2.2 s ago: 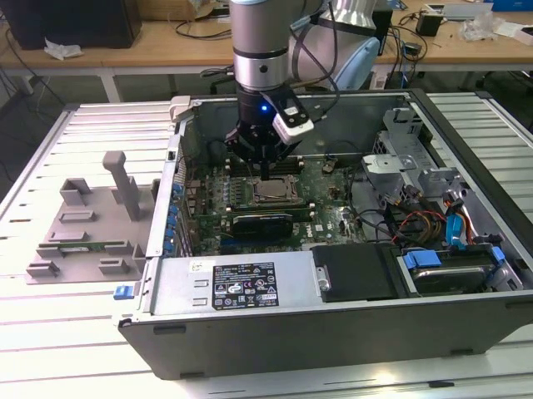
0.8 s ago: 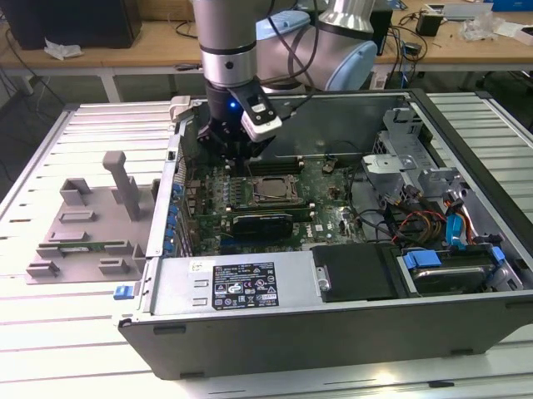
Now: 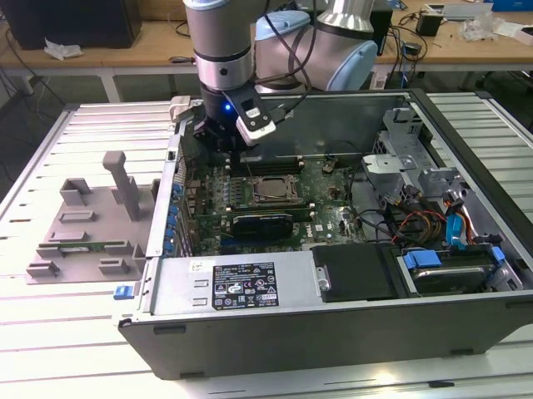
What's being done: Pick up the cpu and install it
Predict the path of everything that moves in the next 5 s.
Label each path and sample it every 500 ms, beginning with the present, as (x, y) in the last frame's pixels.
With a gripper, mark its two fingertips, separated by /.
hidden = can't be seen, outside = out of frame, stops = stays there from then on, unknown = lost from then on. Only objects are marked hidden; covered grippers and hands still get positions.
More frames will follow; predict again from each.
hooked metal socket lever: (249, 170) (249, 169) (251, 168) (258, 167) (263, 167) (264, 168) (266, 168) (268, 169) stops
gripper: (237, 166)/(237, 166) (237, 162)/(237, 162) (246, 162)/(245, 162) (258, 161)/(257, 161) (264, 161)/(264, 161) (265, 165)/(265, 165) (274, 166)/(273, 166) (275, 167)/(275, 167) (273, 169)/(273, 169) stops

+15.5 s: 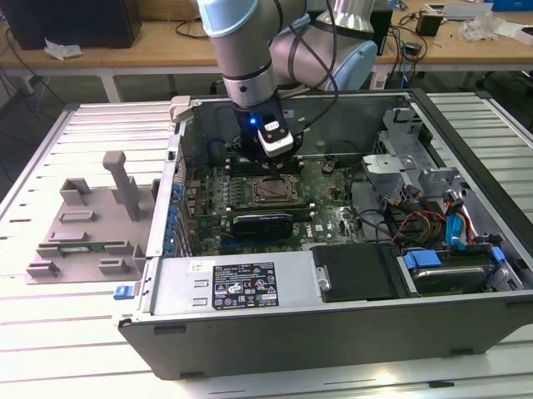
gripper: (277, 177)/(277, 177) (270, 179)/(269, 179) (272, 179)/(272, 179) (274, 180)/(273, 180) (274, 186)/(274, 186) (274, 190)/(274, 190) (274, 191)/(274, 191) (275, 187)/(274, 187) (275, 180)/(274, 180) stops

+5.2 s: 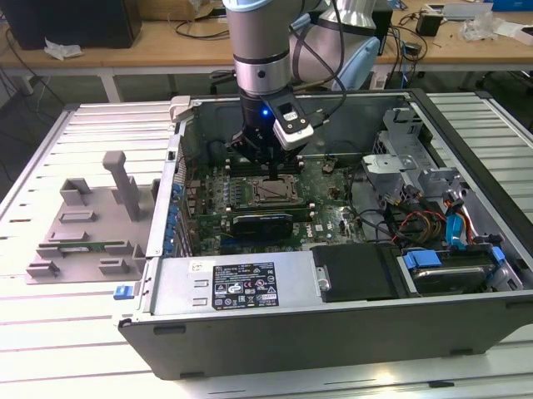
gripper: (275, 180)/(274, 180) (275, 181)/(275, 181) (276, 186)/(275, 186) (276, 192)/(276, 192) (276, 195)/(276, 195) (275, 198)/(275, 198) (274, 201)/(274, 201) (273, 203)/(272, 203) (269, 204)/(269, 204) (262, 205)/(262, 205) (259, 205)/(259, 205)

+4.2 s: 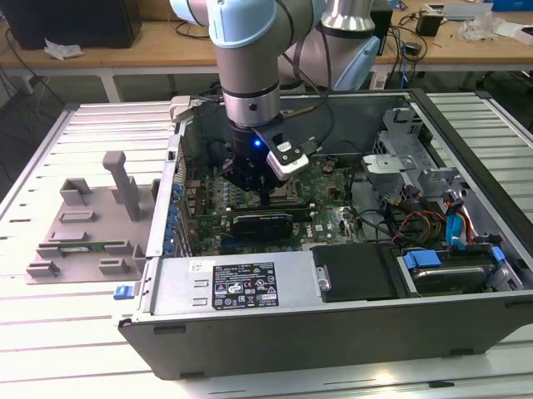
gripper: (266, 205)/(266, 205) (262, 205)/(261, 205) (259, 205)/(259, 205) (259, 205)/(259, 205) (259, 208)/(259, 208) (258, 203)/(258, 203) (255, 204)/(254, 204) (254, 204)/(253, 204) (253, 203)/(253, 203) (253, 199)/(253, 199) (253, 198)/(253, 198)

